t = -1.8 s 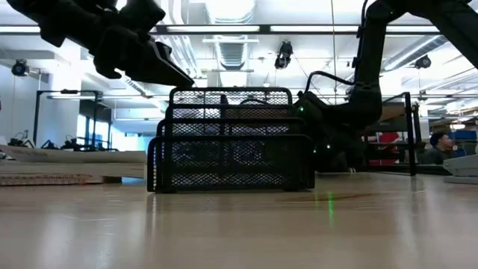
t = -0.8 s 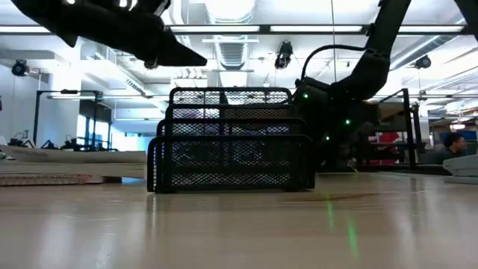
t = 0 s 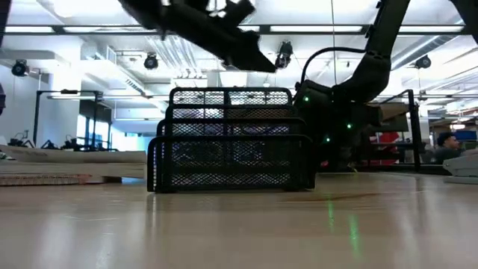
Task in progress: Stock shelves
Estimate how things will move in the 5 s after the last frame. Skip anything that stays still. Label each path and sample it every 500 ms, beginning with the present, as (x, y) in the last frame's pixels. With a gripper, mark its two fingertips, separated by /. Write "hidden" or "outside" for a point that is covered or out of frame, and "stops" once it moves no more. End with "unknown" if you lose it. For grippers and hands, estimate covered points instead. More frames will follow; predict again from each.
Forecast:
wooden shelf with black frame: (321, 131) (322, 131) (322, 131) (323, 132) (322, 132) (322, 132) (321, 131) (318, 128) (313, 125) (309, 123) (304, 122)
left gripper: (273, 72)/(276, 68) (274, 87)/(280, 83) (275, 102)/(284, 98) (257, 114)/(277, 108) (243, 123)/(270, 118) (239, 133)/(264, 129) (243, 139)/(258, 137) (246, 139)/(254, 138) (244, 134)/(250, 133) (241, 125)/(247, 125) (239, 120)/(245, 119)

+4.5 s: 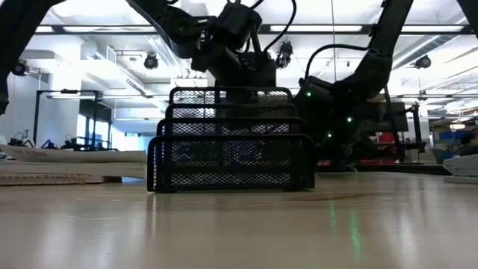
wooden shelf with black frame: (308, 123) (303, 122) (298, 121) (281, 109) (267, 102) (264, 103) (263, 102) (261, 102) (259, 103) stops
left gripper: (240, 125)/(246, 124) (239, 120)/(245, 119) (239, 118)/(245, 117) (235, 103)/(242, 102) (217, 94)/(226, 93) (211, 97)/(220, 94) (211, 95)/(220, 93) (212, 95)/(221, 93) (212, 95)/(221, 93) (213, 94)/(222, 91) (215, 91)/(223, 89)
right gripper: (321, 165)/(347, 164) (320, 165)/(344, 164) (318, 164)/(344, 163) (314, 163)/(339, 164) (305, 158)/(331, 161) (298, 150)/(324, 156) (293, 139)/(321, 144) (292, 136)/(320, 140) (293, 140)/(320, 144) (294, 139)/(316, 142) (295, 138)/(313, 141)

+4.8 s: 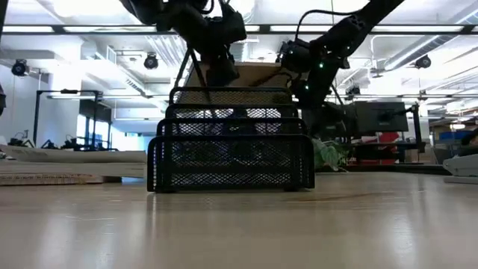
wooden shelf with black frame: (257, 100) (254, 103) (252, 105) (249, 108) (244, 111) (238, 114) (235, 116) (243, 116) (257, 118) (258, 126) (256, 127)
leafy plant in white pot: (315, 152) (315, 152) (314, 153) (314, 153) (315, 153) (317, 153) (349, 149) (387, 146) (398, 145) (397, 142) (397, 141)
left gripper: (214, 92)/(223, 90) (216, 91)/(224, 88) (218, 89)/(226, 87) (220, 88)/(228, 85) (221, 88)/(228, 85) (220, 89)/(227, 86) (216, 90)/(230, 85) (216, 93)/(253, 79) (234, 103)/(253, 89) (218, 109)/(243, 98) (228, 105)/(249, 91)
right gripper: (294, 136)/(314, 140) (296, 140)/(313, 143) (297, 144)/(312, 147) (299, 148)/(311, 150) (301, 150)/(310, 151) (304, 151)/(311, 153) (327, 159)/(337, 158) (367, 172)/(377, 166) (379, 173)/(388, 165) (376, 168)/(387, 160) (376, 167)/(387, 159)

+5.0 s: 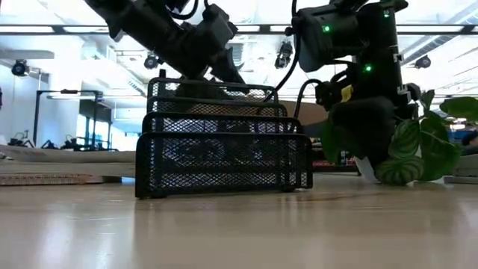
leafy plant in white pot: (397, 141) (394, 135) (390, 128) (387, 126) (386, 126) (386, 126) (386, 126) (388, 126) (398, 131) (410, 135) (421, 136)
left gripper: (228, 105)/(249, 91) (185, 97)/(223, 85) (143, 88)/(197, 78) (128, 92)/(182, 80) (137, 95)/(177, 85) (138, 91)/(173, 80) (145, 101)/(172, 86) (154, 98)/(171, 89) (146, 78)/(163, 68) (140, 64)/(157, 52) (140, 65)/(157, 52)
right gripper: (376, 167)/(387, 159) (371, 160)/(382, 153) (366, 152)/(377, 146) (362, 149)/(374, 143) (361, 149)/(372, 143) (361, 149)/(372, 143) (361, 150)/(372, 144) (362, 150)/(373, 144) (375, 155)/(386, 148) (391, 159)/(401, 152) (406, 160)/(416, 153)

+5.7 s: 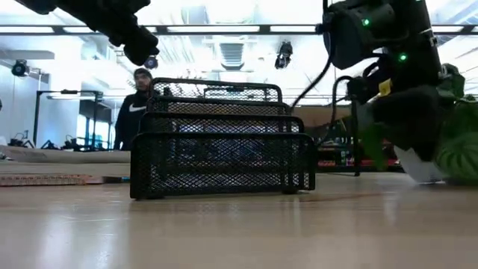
left gripper: (140, 65)/(158, 52) (140, 65)/(158, 52) (140, 65)/(158, 53) (140, 66)/(158, 53) (140, 65)/(158, 53) (141, 65)/(158, 53) (146, 64)/(162, 55) (152, 63)/(165, 57) (158, 67)/(169, 63) (165, 77)/(172, 74) (165, 87)/(169, 85)
right gripper: (426, 161)/(435, 154) (440, 149)/(447, 144) (423, 131)/(443, 133) (395, 103)/(426, 103) (369, 76)/(406, 62) (350, 50)/(390, 27) (356, 33)/(392, 17) (361, 16)/(394, 6) (361, 21)/(397, 16) (354, 60)/(398, 56) (352, 88)/(405, 84)

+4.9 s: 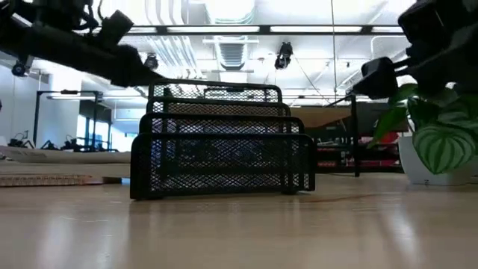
left gripper: (170, 84)/(175, 82) (142, 97)/(146, 94) (99, 106)/(139, 83) (97, 105)/(131, 78) (97, 105)/(130, 79) (97, 103)/(130, 74) (98, 103)/(130, 73) (99, 103)/(129, 74) (99, 107)/(130, 83) (100, 110)/(131, 92) (100, 112)/(131, 97)
right gripper: (347, 92)/(400, 88) (371, 72)/(426, 66) (380, 37)/(427, 40) (392, 31)/(444, 36) (383, 26)/(433, 22) (384, 30)/(436, 30) (386, 34)/(441, 33) stops

